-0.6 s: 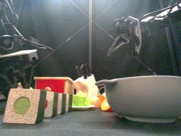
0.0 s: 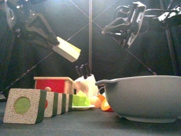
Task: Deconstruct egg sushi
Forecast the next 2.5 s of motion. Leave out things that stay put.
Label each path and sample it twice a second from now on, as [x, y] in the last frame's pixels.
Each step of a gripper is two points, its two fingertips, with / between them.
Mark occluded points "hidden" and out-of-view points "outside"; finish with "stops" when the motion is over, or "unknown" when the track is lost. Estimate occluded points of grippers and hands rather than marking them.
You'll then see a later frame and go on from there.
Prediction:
wooden egg sushi with yellow topping: [67, 49] [71, 47] [70, 50] [68, 55] [68, 53] [68, 53]
left gripper: [58, 43]/[54, 49] [63, 40]/[58, 46] [63, 41]/[59, 47] [61, 45]/[57, 51] [62, 48]/[57, 56] [66, 49]/[60, 56]
right gripper: [102, 32]/[104, 34] [80, 37]/[83, 52] [72, 45]/[81, 55] [68, 47]/[78, 56] [68, 45]/[77, 53] [68, 45]/[77, 53]

